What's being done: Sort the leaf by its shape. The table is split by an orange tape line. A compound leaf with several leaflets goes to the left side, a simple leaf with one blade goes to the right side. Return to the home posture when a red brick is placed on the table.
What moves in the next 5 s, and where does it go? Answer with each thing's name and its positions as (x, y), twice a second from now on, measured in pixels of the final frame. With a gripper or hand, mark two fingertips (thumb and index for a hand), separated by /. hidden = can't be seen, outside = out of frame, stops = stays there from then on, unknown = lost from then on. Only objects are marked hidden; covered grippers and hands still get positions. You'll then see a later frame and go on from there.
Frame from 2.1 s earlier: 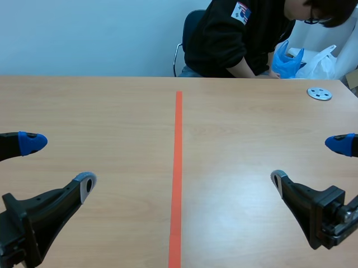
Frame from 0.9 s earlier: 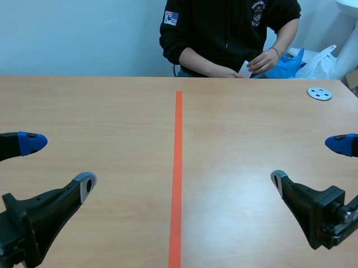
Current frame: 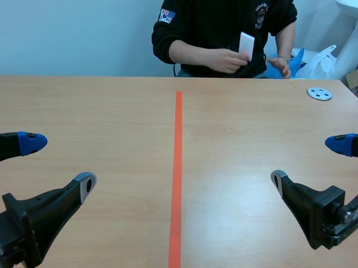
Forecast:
small white card with green lobed leaf: (246, 47) (210, 114) (176, 172) (177, 178) (177, 178) (176, 178) (174, 180) (179, 163) (212, 145) (260, 138) (307, 131)
hand on the left: (246, 55)/(249, 59) (212, 118)/(200, 127) (199, 151)/(163, 159) (203, 106)/(173, 115) (191, 76)/(186, 82) (196, 77)/(190, 84) (196, 77)/(189, 84) (197, 77)/(190, 84) (198, 77)/(192, 84) (200, 77)/(194, 84) (202, 77)/(196, 84)
hand on the right: (268, 60)/(284, 76) (267, 79)/(274, 85) outside outside (299, 71)/(301, 76) (281, 77)/(286, 80) (282, 78)/(288, 81) (279, 78)/(284, 81) (276, 78)/(282, 81) (278, 76)/(282, 80) (279, 74)/(282, 78)
robot's left gripper: (41, 142)/(85, 172) (42, 147)/(86, 177) stops
robot's right gripper: (277, 178)/(327, 147) (277, 178)/(327, 147) (277, 172)/(326, 142) (240, 174)/(282, 146) (189, 189)/(223, 160) (154, 194)/(183, 166) (162, 187)/(169, 179) (161, 174)/(164, 172) (232, 122)/(235, 121) (305, 106)/(308, 106) (307, 124)/(311, 125)

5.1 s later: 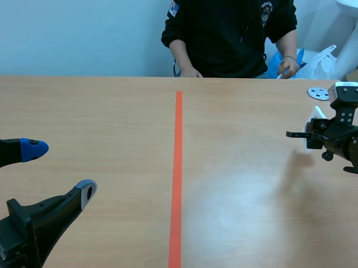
small white card with green lobed leaf: (317, 130) (312, 134) (308, 138) stops
white card with fern leaf: (280, 76) (252, 74) (224, 72) (215, 72) (211, 69) (203, 92) (191, 132) (179, 171) (177, 179) stops
hand on the left: (202, 77)/(196, 84) (210, 77)/(207, 83) (219, 76)/(217, 82) (210, 78)/(209, 83) (210, 79)/(210, 86) (210, 86)/(201, 96) (209, 97)/(185, 109) (209, 108)/(169, 122) (197, 93)/(178, 102) (187, 78)/(182, 86) (188, 77)/(183, 84)
hand on the right: (279, 73)/(282, 78) (252, 69)/(254, 76) (224, 65)/(225, 74) outside outside outside outside outside outside (309, 69)/(312, 74) (291, 75)/(298, 77)
robot's right gripper: (308, 128)/(311, 128) (300, 132)/(310, 132) (290, 118)/(321, 119) (318, 89)/outside (305, 125)/(356, 107) (299, 130)/(353, 113) (299, 132)/(353, 116) (299, 132)/(353, 116) (270, 151)/(317, 126) (214, 184)/(248, 154) (169, 202)/(198, 169)

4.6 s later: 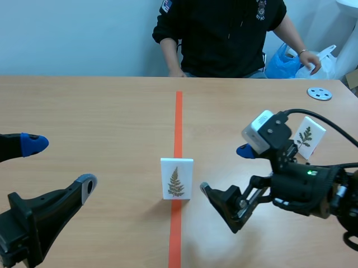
white card with fern leaf: (177, 179) (177, 179) (175, 181) (180, 155) (237, 131) (326, 120) (328, 134) (318, 144) (311, 152) stops
large white card with gray branching leaf: hidden hidden (286, 76) (295, 74) hidden hidden hidden hidden hidden hidden (229, 79)
hand on the left: (186, 77)/(181, 84) (188, 77)/(183, 84) (189, 78)/(185, 85) (191, 78)/(186, 85) outside outside outside outside outside outside (211, 75)/(209, 80)
hand on the right: (309, 69)/(312, 74) (286, 76)/(294, 77) (283, 75)/(290, 72) (299, 69)/(305, 67) outside outside outside outside outside outside outside
robot's right gripper: (205, 188)/(237, 156) (162, 203)/(191, 169) (164, 198)/(175, 184) (169, 178)/(172, 176) (218, 130)/(221, 128) (307, 129)/(311, 128) (315, 139)/(319, 139) (301, 140)/(304, 140) (298, 152)/(305, 152) (301, 147)/(320, 148) (338, 93)/outside

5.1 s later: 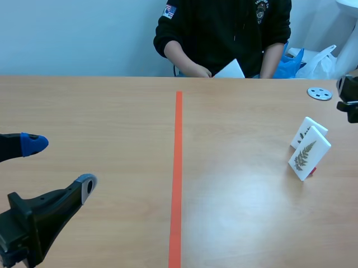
large white card with gray branching leaf: (229, 79) (235, 12) (225, 16) (181, 122) (179, 146) (177, 161) (177, 161) (171, 162) (166, 161) (184, 120) (235, 113)
hand on the left: (211, 75)/(209, 80) (227, 31)/(234, 35) (217, 35)/(224, 41) (182, 137)/(159, 141) (197, 154)/(162, 159) (203, 142)/(168, 148) (200, 86)/(182, 94) (191, 81)/(184, 88) (196, 81)/(190, 87) stops
hand on the right: outside outside outside outside outside outside outside (288, 82)/(293, 85) outside outside (293, 82)/(302, 83)
robot's right gripper: (341, 83)/outside (311, 127)/outside (304, 138)/outside (294, 139)/(349, 119) (282, 139)/(336, 118) (228, 165)/(270, 139) (185, 169)/(219, 143) (155, 185)/(177, 164) (165, 174)/(167, 172) (177, 132)/(180, 130) (224, 120)/(227, 119)

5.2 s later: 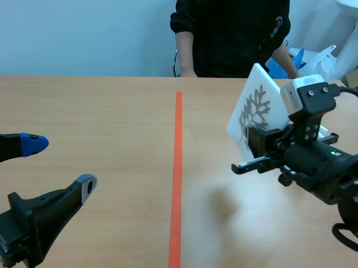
large white card with gray branching leaf: (259, 115) (297, 137) (296, 149) (293, 152) stops
narrow white card with slender leaf: hidden hidden hidden hidden hidden (253, 74) (235, 63) (204, 67) (173, 140) (176, 156) (176, 156)
hand on the left: (199, 80)/(192, 88) (202, 79)/(196, 87) outside outside outside (237, 76)/(234, 81) (230, 74)/(227, 79) (210, 86)/(206, 93) (190, 156)/(162, 160) (202, 145)/(160, 151) (208, 92)/(180, 102)
hand on the right: (293, 82)/(302, 83) outside (323, 75)/(328, 70) (320, 79)/(328, 80) (290, 75)/(295, 78) (262, 66)/(265, 74) (261, 59)/(270, 71) outside outside outside outside
robot's left gripper: (42, 144)/(86, 174) (42, 144)/(86, 174) (42, 144)/(86, 174) (42, 144)/(86, 174) (42, 144)/(86, 174) (42, 144)/(86, 174) (42, 144)/(86, 174) (42, 144)/(86, 174) (42, 144)/(86, 174) (53, 132)/(95, 166) (89, 144)/(121, 171)
robot's right gripper: (247, 132)/(250, 131) (287, 152)/(291, 152) (288, 160)/(291, 160) (282, 160)/(300, 160) (312, 89)/(341, 89) (305, 70)/outside (273, 136)/(323, 116) (240, 150)/(292, 129) (240, 150)/(292, 129) (240, 150)/(292, 129) (251, 143)/(303, 124)

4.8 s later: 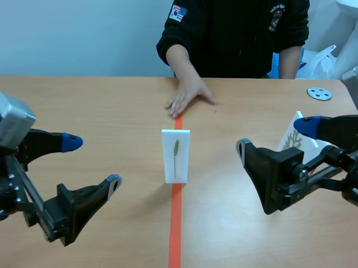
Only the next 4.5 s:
narrow white card with slender leaf: (176, 156) (176, 156) (176, 156) (177, 158) (178, 155) (164, 129) (101, 122) (38, 115) (29, 129) (29, 133)
hand on the left: (214, 103)/(177, 116) (199, 76)/(185, 80) (199, 77)/(190, 82) (197, 77)/(190, 83) (196, 77)/(189, 84) (197, 77)/(191, 84) (197, 77)/(191, 84) (197, 77)/(191, 84) (194, 76)/(188, 82) (205, 77)/(199, 82)
hand on the right: outside (288, 80)/(296, 83) (281, 70)/(286, 76) (275, 70)/(279, 76) outside outside outside outside (291, 75)/(295, 74) (246, 74)/(250, 77)
robot's left gripper: (78, 143)/(113, 174) (114, 146)/(142, 173) (157, 145)/(183, 172) (173, 156)/(188, 173) (177, 159)/(178, 160) (162, 129)/(163, 129) (85, 79)/(85, 80) (37, 113)/(37, 113) (24, 127)/(25, 127) (13, 130)/(34, 128)
robot's right gripper: (241, 148)/(293, 128) (256, 141)/(309, 122) (256, 141)/(309, 122) (256, 141)/(309, 122) (256, 141)/(309, 122) (256, 140)/(309, 121) (256, 140)/(309, 121) (256, 140)/(309, 121) (256, 139)/(309, 121) (256, 137)/(308, 120)

